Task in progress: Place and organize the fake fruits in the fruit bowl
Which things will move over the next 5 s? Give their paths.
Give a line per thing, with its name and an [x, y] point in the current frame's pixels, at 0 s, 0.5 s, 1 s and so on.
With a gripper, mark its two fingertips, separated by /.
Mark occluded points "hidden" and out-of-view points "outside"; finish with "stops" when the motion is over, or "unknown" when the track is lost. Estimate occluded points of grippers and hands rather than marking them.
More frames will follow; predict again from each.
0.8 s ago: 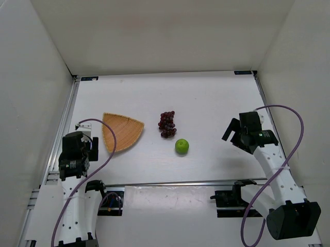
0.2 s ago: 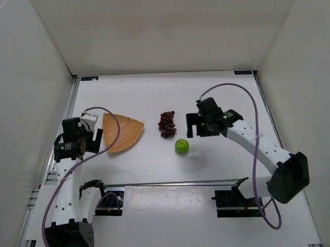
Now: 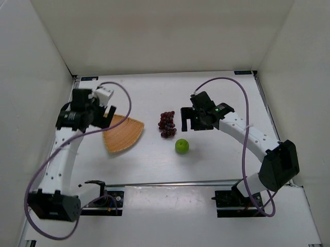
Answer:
dark red grape bunch: [167, 124] [167, 124] [167, 125] [148, 111] [116, 119] [116, 127] [115, 132] stops
green apple: [182, 146] [182, 146] [182, 146] [182, 146] [182, 146] [182, 145] [170, 135] [140, 126] [130, 127] stops
robot's left gripper: [92, 115]/[109, 123] [161, 104]/[173, 113] [164, 119]/[174, 126] [160, 110]/[164, 113] [112, 115]/[120, 119] [97, 112]/[114, 118] [71, 131]/[91, 136] [59, 139]/[80, 141] [56, 140]/[78, 140] [56, 147]/[78, 145] [58, 148]/[79, 143]
robot's right gripper: [183, 129]/[201, 128] [209, 134]/[226, 139] [211, 139]/[229, 145] [200, 142]/[218, 144] [177, 136]/[195, 135] [172, 145]/[189, 142] [172, 140]/[183, 138] [125, 119]/[135, 117] [123, 128]/[138, 127] [180, 98]/[198, 102] [235, 124]/[251, 135]

